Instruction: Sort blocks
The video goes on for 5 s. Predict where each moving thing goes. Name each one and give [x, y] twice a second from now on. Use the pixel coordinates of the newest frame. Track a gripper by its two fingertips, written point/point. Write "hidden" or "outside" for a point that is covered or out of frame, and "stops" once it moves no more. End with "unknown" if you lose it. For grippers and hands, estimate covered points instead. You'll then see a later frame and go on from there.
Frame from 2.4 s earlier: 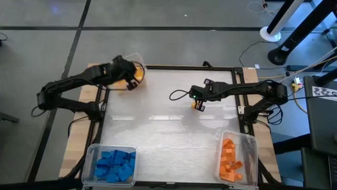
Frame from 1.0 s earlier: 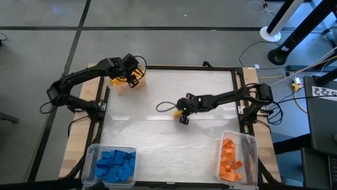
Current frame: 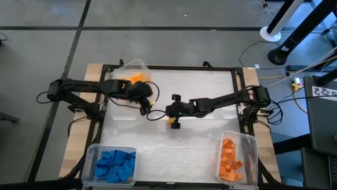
robot's left gripper: [150, 96]/[152, 102] [157, 116]/[159, 123] [167, 117]/[169, 123] [171, 118]/[173, 124] [175, 116]/[177, 121] [178, 113]/[179, 116] [153, 84]/[155, 88] [129, 72]/[132, 76] [129, 70]/[133, 75] [133, 80]/[136, 85] [135, 85]/[138, 89]
robot's right gripper: [166, 112]/[166, 112] [180, 100]/[180, 100] [195, 98]/[195, 98] [210, 88]/[210, 88] [222, 91]/[222, 91] [204, 114]/[204, 114] [203, 119]/[203, 119] [205, 119]/[205, 119] [205, 119]/[205, 119] [205, 117]/[205, 117] [204, 105]/[204, 105]

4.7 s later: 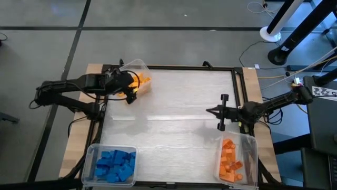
yellow block: hidden hidden hidden [128, 81] [126, 77] [125, 72] stops
clear bin of yellow blocks: [129, 80] [129, 80] [129, 80] [129, 80] [127, 76] [126, 73] stops
robot's left gripper: [134, 82]/[137, 87] [136, 87]/[138, 92] [136, 89]/[138, 94] [141, 104]/[143, 109] [129, 96]/[132, 100] [123, 84]/[127, 87] [123, 83]/[126, 86] [131, 95]/[133, 99] [138, 111]/[137, 114] [135, 113]/[135, 114] [131, 112]/[131, 112]
robot's right gripper: [206, 111]/[206, 111] [203, 102]/[203, 102] [208, 103]/[208, 103] stops

